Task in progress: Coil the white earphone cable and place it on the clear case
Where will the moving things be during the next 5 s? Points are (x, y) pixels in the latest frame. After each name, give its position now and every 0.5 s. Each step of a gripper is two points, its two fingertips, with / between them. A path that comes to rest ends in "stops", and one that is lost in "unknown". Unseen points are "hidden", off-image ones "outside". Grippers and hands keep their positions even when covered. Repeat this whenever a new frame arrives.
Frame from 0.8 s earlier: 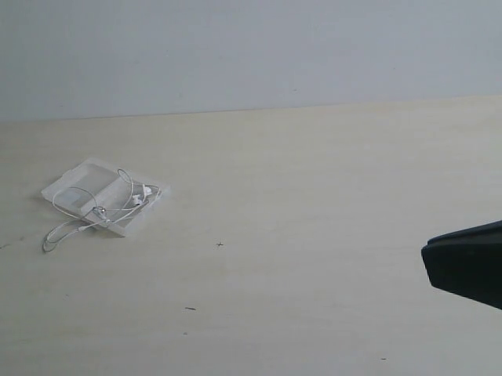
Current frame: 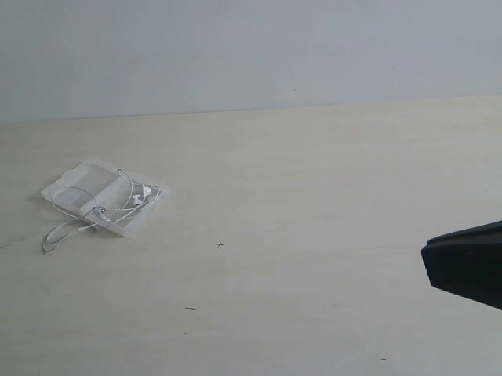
robot's right gripper: (430, 266)/(430, 266) (430, 266)/(430, 266) (430, 266)/(430, 266) (438, 261)/(438, 261) outside outside outside outside outside stops

